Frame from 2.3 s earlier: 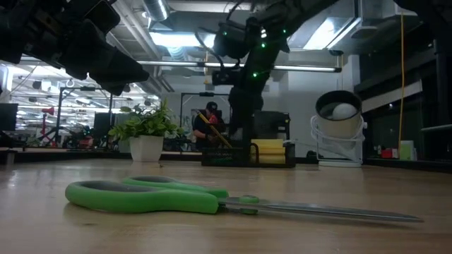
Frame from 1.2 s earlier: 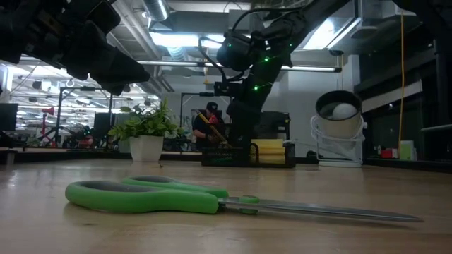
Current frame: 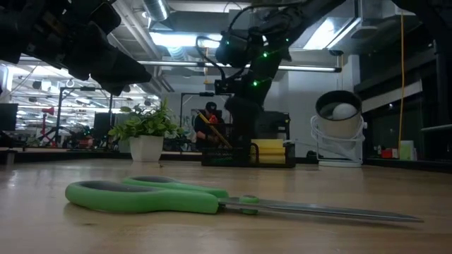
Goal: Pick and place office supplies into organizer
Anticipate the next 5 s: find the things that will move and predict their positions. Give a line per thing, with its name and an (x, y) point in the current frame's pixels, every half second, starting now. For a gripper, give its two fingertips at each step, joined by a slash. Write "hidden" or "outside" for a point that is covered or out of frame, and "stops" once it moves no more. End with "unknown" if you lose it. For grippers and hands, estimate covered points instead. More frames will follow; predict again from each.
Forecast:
robot's left gripper: (150, 77)/(145, 72) (155, 83)/(153, 78) (156, 114)/(158, 111) (175, 126)/(182, 124) (158, 135)/(168, 134) (153, 141)/(163, 142) (151, 144)/(164, 144) (142, 167)/(157, 168) (149, 165)/(164, 166) (150, 166)/(165, 166) (149, 166)/(159, 167)
robot's right gripper: (231, 140)/(234, 138) (231, 117)/(231, 116) (244, 100)/(244, 100) (263, 115)/(263, 115) (263, 115)/(263, 115) (264, 116)/(264, 116) stops

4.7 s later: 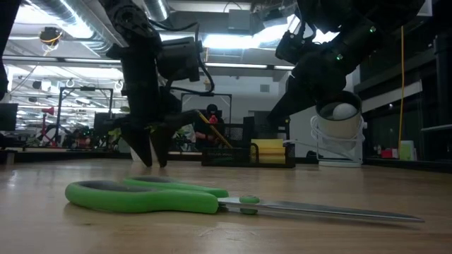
small paper clip: (160, 167) (156, 167) (155, 167) (176, 157) (197, 147) (214, 140) (214, 143) (218, 148) (219, 156) stops
robot's left gripper: (149, 166)/(162, 167) (150, 166)/(158, 167) (151, 166)/(158, 167) (154, 166)/(159, 166) (175, 153)/(179, 153) (213, 128)/(217, 128) (220, 131)/(223, 131) (216, 143)/(220, 144) (215, 143)/(221, 144) (223, 121)/(228, 121) (204, 77)/(205, 77)

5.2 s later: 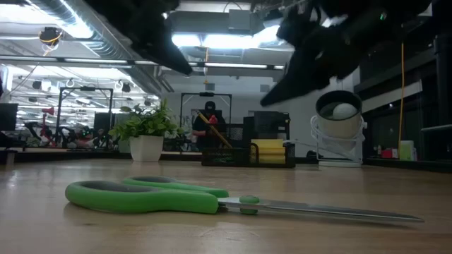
green-handled scissors: (219, 200) (219, 200) (219, 200) (219, 200) (219, 200) (219, 200) (218, 199) (214, 197) (212, 195) (208, 193) (202, 176)
robot's left gripper: (190, 72)/(191, 72) (157, 48)/(157, 48) (127, 41)/(127, 41) (110, 32)/(110, 32) (107, 44)/(107, 44) (108, 58)/(108, 58) (107, 66)/(107, 65) (106, 68)/(106, 68) stops
robot's right gripper: (260, 102)/(260, 103) (242, 25)/(242, 26) (187, 31)/(187, 32) (177, 4)/(177, 5) (157, 18)/(158, 19) (119, 76)/(121, 77) (114, 130)/(129, 134) (115, 144)/(136, 148) (125, 203)/(146, 196) (156, 210)/(160, 204) (156, 177)/(160, 174)

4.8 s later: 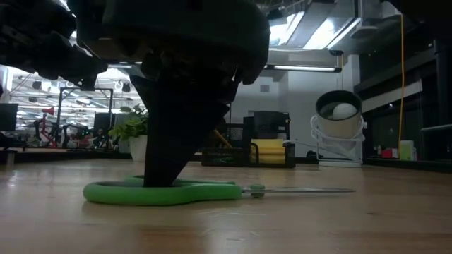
green-handled scissors: (205, 190) (198, 155) (189, 87) (192, 76) (203, 83) (214, 65) (224, 47) (230, 54) (232, 69) (222, 85) (221, 111)
robot's left gripper: (106, 69)/(106, 69) (106, 69)/(106, 69) (106, 69)/(106, 69) (106, 69)/(106, 69) (106, 69)/(105, 69) (106, 69)/(106, 69) (106, 69)/(106, 68) (107, 68)/(106, 68) (107, 68)/(107, 68) (115, 73)/(114, 73) (115, 73)/(115, 73)
robot's right gripper: (152, 198)/(158, 191) (152, 159)/(156, 158) (145, 69)/(150, 73) (147, 51)/(152, 56) (161, 103)/(167, 103) (166, 59)/(174, 62) (204, 19)/(209, 25) (229, 28)/(233, 32) (233, 51)/(237, 53) (223, 69)/(227, 70) (221, 99)/(224, 100)

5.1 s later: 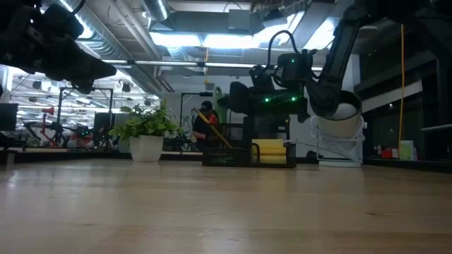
green-handled scissors: (221, 116) (220, 117) (217, 126) stops
robot's left gripper: (115, 73)/(115, 73) (116, 74)/(116, 73) (116, 74)/(116, 73) (119, 66)/(118, 66) (121, 64)/(121, 64) (121, 60)/(121, 60) (125, 71)/(125, 71) stops
robot's right gripper: (221, 99)/(224, 100) (220, 99)/(225, 101) (221, 96)/(225, 98) (224, 70)/(224, 71) (248, 16)/(248, 16) (297, 6)/(296, 6) (342, 20)/(342, 21) (354, 47)/(354, 47) (352, 52)/(349, 54) (353, 48)/(350, 50) (372, 32)/(368, 34)

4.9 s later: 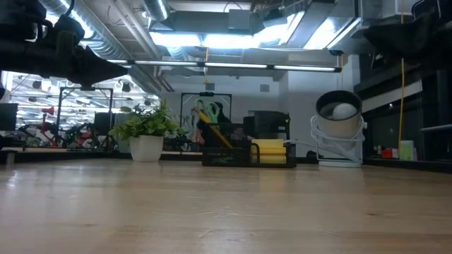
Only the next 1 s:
robot's right gripper: (372, 27)/(368, 30) (369, 52)/(366, 55) (369, 52)/(366, 55)

